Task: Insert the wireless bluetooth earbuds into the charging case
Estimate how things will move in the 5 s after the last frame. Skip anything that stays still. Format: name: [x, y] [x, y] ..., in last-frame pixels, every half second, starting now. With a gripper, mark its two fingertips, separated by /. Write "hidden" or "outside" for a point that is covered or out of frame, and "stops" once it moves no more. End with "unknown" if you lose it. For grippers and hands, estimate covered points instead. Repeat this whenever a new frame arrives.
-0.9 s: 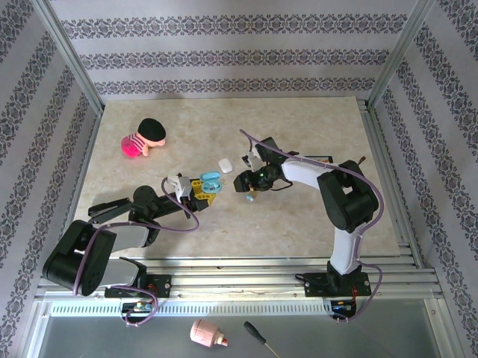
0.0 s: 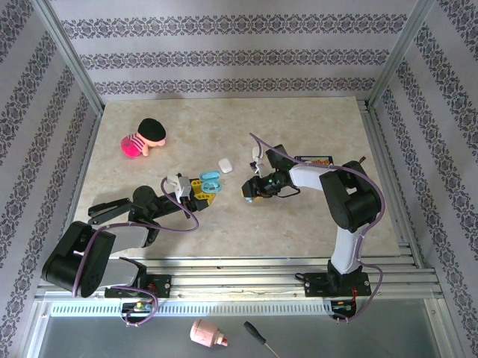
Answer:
blue charging case: [211, 183] [211, 183] [208, 179] [187, 168] [185, 167] [184, 167] [184, 167] [187, 169] [196, 172] [203, 173] [204, 172]
robot's left gripper: [211, 185]/[214, 192] [211, 185]/[214, 192] [208, 182]/[211, 189] [189, 173]/[194, 178] [186, 171]/[191, 176] [186, 171]/[191, 176] [186, 171]/[191, 176] [187, 173]/[192, 178] [196, 177]/[201, 183] [206, 177]/[210, 184] [206, 176]/[210, 183]
robot's right gripper: [242, 195]/[249, 195] [244, 197]/[250, 198] [246, 199]/[253, 198] [242, 197]/[248, 194] [243, 205]/[248, 202] [243, 203]/[248, 200] [243, 204]/[247, 201] [243, 203]/[246, 200] [225, 174]/[228, 173] [197, 176]/[200, 174] [197, 177]/[200, 176]

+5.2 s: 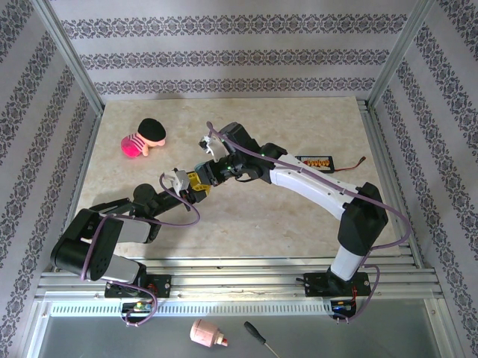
blue charging case: [204, 172] [204, 172] [204, 172] [205, 172] [205, 173] [206, 174] [207, 173] [218, 170] [246, 184] [254, 187] [255, 187]
robot's left gripper: [206, 176]/[210, 182] [206, 176]/[210, 182] [206, 176]/[210, 182] [206, 175]/[210, 181] [206, 175]/[210, 181] [205, 173]/[209, 180] [204, 172]/[209, 178] [201, 167]/[211, 182] [212, 177]/[223, 200] [213, 180]/[225, 203] [155, 169]/[181, 177]
robot's right gripper: [198, 177]/[201, 176] [198, 178]/[202, 176] [198, 177]/[207, 173] [207, 164]/[223, 158] [207, 160]/[222, 157] [212, 166]/[224, 168] [207, 173]/[210, 177] [214, 172]/[216, 175] [248, 181]/[252, 183] [251, 188]/[263, 194] [283, 168]/[309, 166]

